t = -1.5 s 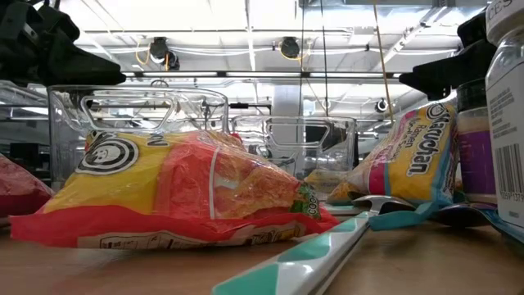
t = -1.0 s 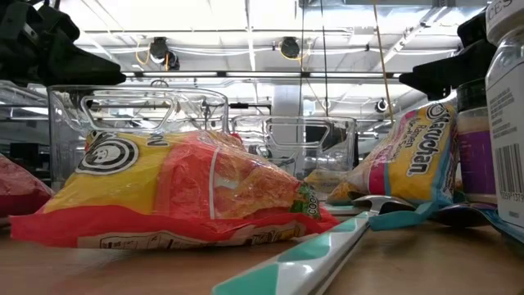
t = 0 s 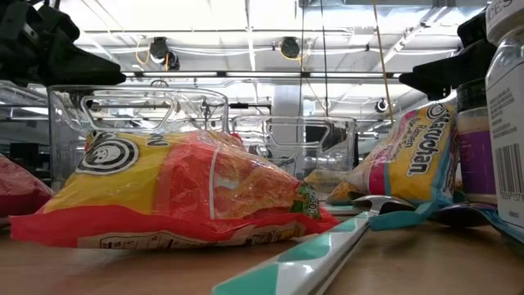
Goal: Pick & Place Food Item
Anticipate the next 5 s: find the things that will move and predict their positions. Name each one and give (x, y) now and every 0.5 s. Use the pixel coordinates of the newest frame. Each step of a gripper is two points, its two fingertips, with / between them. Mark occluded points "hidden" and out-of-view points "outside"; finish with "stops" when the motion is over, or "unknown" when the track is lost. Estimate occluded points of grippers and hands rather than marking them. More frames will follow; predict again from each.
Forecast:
robot's left gripper: (125, 78)/(119, 69) (125, 78)/(119, 69) (125, 78)/(119, 69) (125, 78)/(119, 69) (125, 78)/(119, 69) (125, 78)/(119, 69) (125, 78)/(119, 69) (125, 78)/(119, 69) (127, 45)/(121, 34) (136, 27)/(137, 16) (213, 28)/(229, 22)
robot's right gripper: (415, 82)/(403, 89) (413, 43)/(401, 58) (418, 13)/(406, 32) (395, 58)/(392, 75) (385, 138)/(391, 146) (396, 185)/(404, 189) (391, 168)/(391, 168) (379, 112)/(379, 112) (364, 64)/(364, 64) (346, 49)/(346, 49) (341, 43)/(341, 43)

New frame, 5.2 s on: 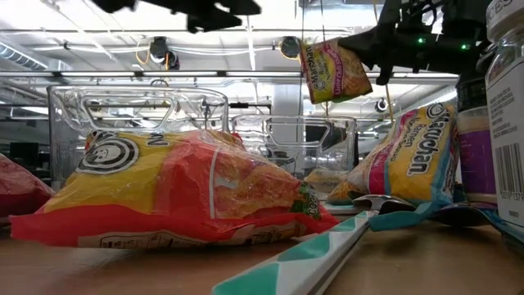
yellow and pink ramen packet: (335, 70) (333, 64) (334, 60) (320, 64) (259, 81) (210, 120) hidden hidden hidden hidden hidden
robot's left gripper: (247, 23)/(266, 13) (295, 42)/(313, 25) (305, 44)/(314, 28) (306, 38)/(306, 37) (243, 35)/(243, 35) (204, 100)/(204, 100) (199, 134)/(199, 134) (187, 141)/(189, 142) (179, 128)/(192, 133) (183, 107)/(200, 106) (184, 110)/(200, 110)
robot's right gripper: (338, 45)/(338, 45) (336, 39)/(336, 39) (337, 32)/(337, 32) (334, 40)/(334, 40) (341, 36)/(343, 53) (341, 45)/(343, 59) (340, 48)/(343, 61) (340, 48)/(343, 61) (341, 74)/(347, 84) (346, 133)/(356, 137) (347, 173)/(357, 174)

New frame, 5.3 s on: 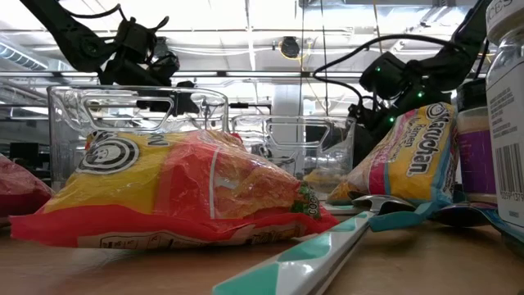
yellow ramen packet: (336, 182) (332, 148) (329, 114) (317, 89) (313, 83) (312, 82) (314, 83) (313, 82) (312, 80) (313, 73) (311, 71)
robot's left gripper: (184, 111)/(200, 111) (185, 112)/(201, 109) (220, 87)/(231, 73) (261, 64)/(271, 44) (282, 71)/(291, 48) (280, 73)/(292, 52) (281, 70)/(287, 60) (283, 57)/(284, 55) (286, 61)/(290, 44) (282, 74)/(291, 51) (287, 61)/(293, 39)
robot's right gripper: (348, 172)/(354, 173) (348, 155)/(348, 156) (344, 102)/(344, 102) (324, 81)/(324, 81) (322, 75)/(322, 75) (321, 73)/(321, 73) (321, 73)/(321, 73) (321, 74)/(321, 74) (321, 74)/(321, 74) (321, 56)/(321, 56) (317, 61)/(317, 61)

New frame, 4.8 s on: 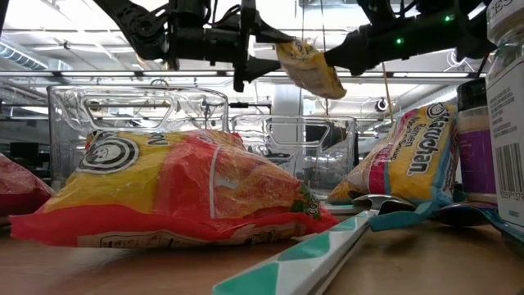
yellow ramen packet: (311, 70) (312, 72) (312, 70) (309, 69) (280, 87) (235, 115) (198, 138) hidden hidden hidden hidden
robot's left gripper: (286, 62)/(292, 39) (287, 61)/(293, 42) (288, 59)/(292, 44) (290, 48)/(291, 47) (259, 33)/(259, 33) (214, 83)/(214, 83) (198, 116)/(198, 116) (190, 133)/(190, 133) (178, 130)/(179, 137) (176, 125)/(181, 137) (170, 114)/(180, 126)
robot's right gripper: (318, 61)/(318, 61) (321, 64)/(321, 64) (320, 59)/(320, 59) (320, 59)/(320, 59) (324, 40)/(329, 46) (327, 43)/(333, 50) (327, 45)/(332, 51) stops

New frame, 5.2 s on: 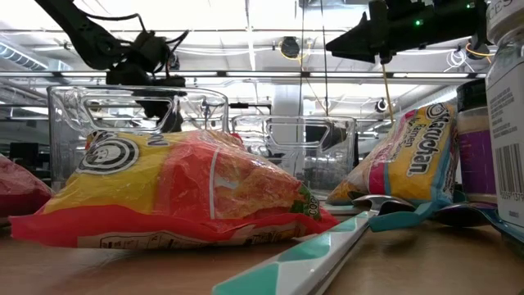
yellow and blue ramen packet: (404, 159) (404, 159) (404, 159) (404, 159) (404, 159) (405, 158) (406, 157) (398, 122) (357, 65) (309, 30) (302, 30)
robot's left gripper: (176, 123)/(183, 134) (180, 123)/(191, 131) (204, 90)/(210, 81) (187, 85)/(191, 70) (174, 88)/(178, 70) (173, 90)/(178, 72) (173, 91)/(178, 74) (173, 91)/(178, 74) (185, 72)/(186, 49) (230, 32)/(223, 1) (286, 20)/outside
robot's right gripper: (327, 48)/(333, 54) (327, 48)/(333, 54) (327, 50)/(333, 56) (326, 43)/(329, 55) (355, 59)/(357, 82) (406, 90)/(409, 113) (411, 105)/(411, 115) (395, 66)/(395, 66) outside outside outside

